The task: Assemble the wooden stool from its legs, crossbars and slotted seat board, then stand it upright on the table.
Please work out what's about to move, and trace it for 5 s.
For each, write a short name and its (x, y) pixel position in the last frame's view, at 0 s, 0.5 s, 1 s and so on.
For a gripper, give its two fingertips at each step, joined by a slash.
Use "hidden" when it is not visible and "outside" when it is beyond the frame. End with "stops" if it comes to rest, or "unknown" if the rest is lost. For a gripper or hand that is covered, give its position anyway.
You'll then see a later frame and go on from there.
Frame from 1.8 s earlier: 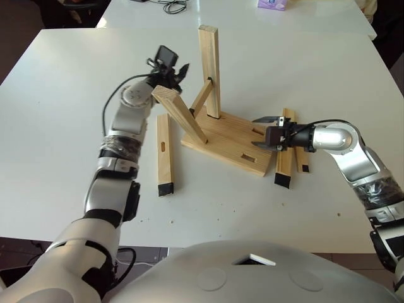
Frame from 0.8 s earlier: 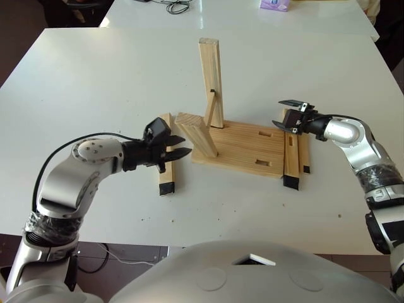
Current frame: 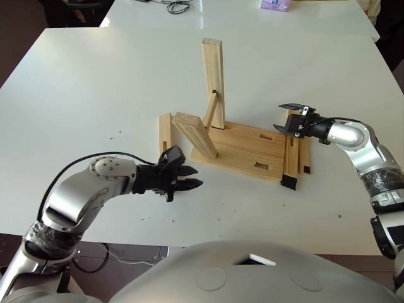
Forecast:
wooden stool seat with two braced legs: (227, 128) (227, 128) (228, 122) (229, 119) stops
short wooden crossbar: (303, 151) (303, 151) (303, 151) (303, 151) (303, 151) (303, 151) (303, 151) (303, 151) (305, 153) (309, 153) (318, 149)
left gripper: (198, 172)/(203, 182) (201, 162)/(206, 172) (197, 144)/(204, 154) (194, 132)/(201, 141) (194, 137)/(201, 145) (175, 134)/(183, 142) (174, 135)/(183, 142) (179, 137)/(188, 144) (181, 140)/(189, 147) (181, 137)/(191, 144) (165, 120)/(175, 127)
right gripper: (278, 105)/(273, 124) (273, 112)/(270, 131) (262, 130)/(264, 149) (253, 139)/(255, 159) (267, 122)/(262, 143) (316, 125)/(297, 135) (327, 137)/(305, 141) (320, 145)/(299, 149) (312, 151)/(292, 155) (317, 155)/(301, 157) (326, 153)/(313, 155)

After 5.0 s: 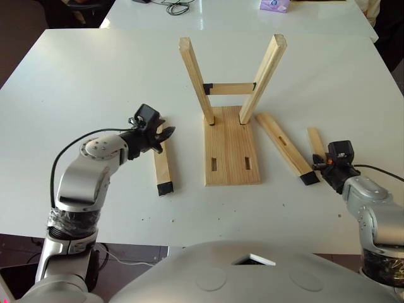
short wooden crossbar: (318, 149) (301, 122) (283, 95) (266, 76) (254, 89) (241, 102) (239, 111) (237, 117) (199, 106) (158, 115) (147, 125)
left gripper: (165, 120)/(175, 127) (191, 106)/(199, 115) (217, 92)/(222, 104) (239, 82)/(243, 96) (247, 88)/(250, 104) (254, 95)/(257, 112) (255, 103)/(258, 117) (253, 110)/(255, 121) (213, 100)/(217, 112) (169, 111)/(173, 123) (158, 121)/(161, 133)
right gripper: (326, 153)/(313, 155) (310, 128)/(300, 134) (294, 103)/(286, 113) (279, 85)/(273, 99) (266, 96)/(262, 110) (254, 106)/(250, 122) (251, 114)/(247, 130) (250, 119)/(247, 137) (278, 131)/(269, 154) (297, 137)/(278, 162) (299, 142)/(278, 167)

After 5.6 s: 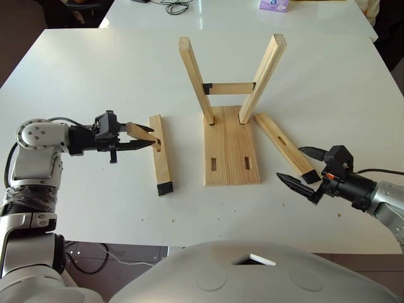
slotted wooden leg with black tip: (161, 155) (159, 155) (161, 159) (161, 161) (161, 163) stops
short wooden crossbar: (143, 135) (143, 139) (146, 140) (148, 142) (150, 144) (152, 145) (150, 146) (148, 147) stops
left gripper: (154, 130)/(156, 142) (153, 134)/(155, 145) (156, 136)/(158, 146) (158, 140)/(161, 153) (161, 144)/(164, 159) (163, 148)/(167, 165) (159, 133)/(163, 152) (155, 118)/(160, 139) (152, 102)/(158, 124) (155, 83)/(161, 105) (158, 64)/(164, 85)

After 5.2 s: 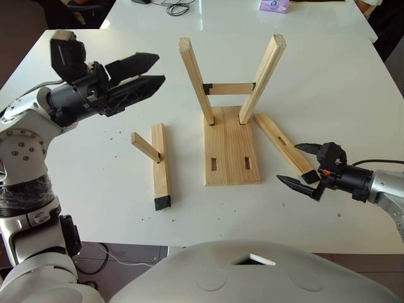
slotted wooden leg with black tip: (161, 166) (161, 165) (162, 164) (160, 164) (155, 163) (153, 163) (153, 163) (153, 163) (149, 146) (160, 112) (194, 56)
short wooden crossbar: (146, 148) (148, 147) (148, 145) (148, 145) (146, 144) (142, 144) (143, 145) (141, 144) (137, 126) (134, 115) hidden
left gripper: (159, 57)/(165, 78) (176, 95)/(182, 113) (181, 113)/(188, 132) (186, 171)/(193, 193) (170, 178)/(175, 200) (157, 168)/(166, 186) (146, 165)/(165, 174) (143, 175)/(162, 183) (136, 157)/(153, 161) (150, 118)/(166, 119) (192, 44)/(211, 46)
right gripper: (294, 146)/(276, 175) (292, 149)/(274, 179) (290, 150)/(272, 180) (290, 154)/(271, 183) (289, 156)/(270, 183) (292, 158)/(270, 185) (296, 162)/(273, 187) (297, 162)/(275, 187) (298, 160)/(276, 186) (305, 142)/(285, 170) (322, 101)/(307, 134)

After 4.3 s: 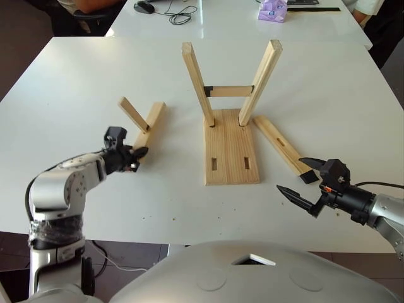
slotted wooden leg with black tip: (146, 135) (181, 79) (215, 22) (248, 40) (282, 59) (316, 77) (306, 92) (303, 95) (301, 114) (295, 129) (288, 145)
short wooden crossbar: (134, 115) hidden hidden hidden hidden (224, 62) (219, 71) (222, 78) (246, 110) (243, 127) (240, 144)
left gripper: (133, 147)/(148, 148) (175, 74)/(193, 75) (218, 0)/(238, 2) (226, 38)/(243, 48) (235, 76)/(248, 94) (244, 114)/(253, 141) (241, 123)/(249, 150) (232, 128)/(239, 156) (211, 152)/(213, 180) (212, 155)/(213, 184) (213, 158)/(213, 187)
right gripper: (298, 159)/(276, 185) (315, 117)/(298, 148) (332, 76)/(319, 112) (322, 81)/(308, 117) (313, 87)/(296, 122) (303, 92)/(285, 128) (292, 98)/(280, 119) (287, 101)/(276, 119) (288, 119)/(282, 132) (284, 133)/(278, 146) (280, 147)/(275, 159)

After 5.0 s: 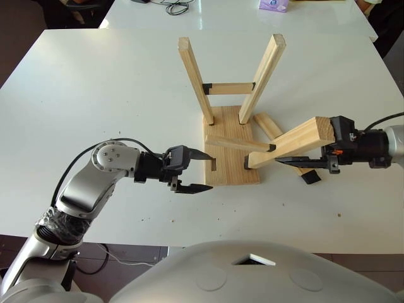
slotted wooden leg with black tip: (288, 145) (288, 145) (287, 146) (285, 148) (282, 151) (281, 150) (282, 145) stops
slotted wooden leg with black tip: (287, 148) (287, 148) (287, 148) (287, 148) (287, 148) (287, 148) (287, 148) (287, 148) (299, 131) (331, 87) (362, 43)
short wooden crossbar: (240, 144) (240, 147) (241, 151) (239, 154) (236, 157) (235, 155) (236, 150) stops
left gripper: (213, 158)/(213, 187) (213, 160)/(213, 189) (213, 162)/(213, 191) (210, 161)/(210, 190) (205, 159)/(207, 187) (203, 156)/(205, 183) (200, 149)/(204, 175) (195, 140)/(202, 165) (195, 116)/(205, 140) (197, 63)/(212, 84) (199, 11)/(218, 29)
right gripper: (280, 147)/(275, 159) (280, 148)/(275, 160) (280, 149)/(275, 161) (278, 152)/(273, 163) (275, 154)/(270, 166) (279, 154)/(274, 170) (295, 147)/(282, 168) (304, 145)/(282, 161) (314, 137)/(293, 149) (343, 96)/(323, 108) (373, 56)/(352, 68)

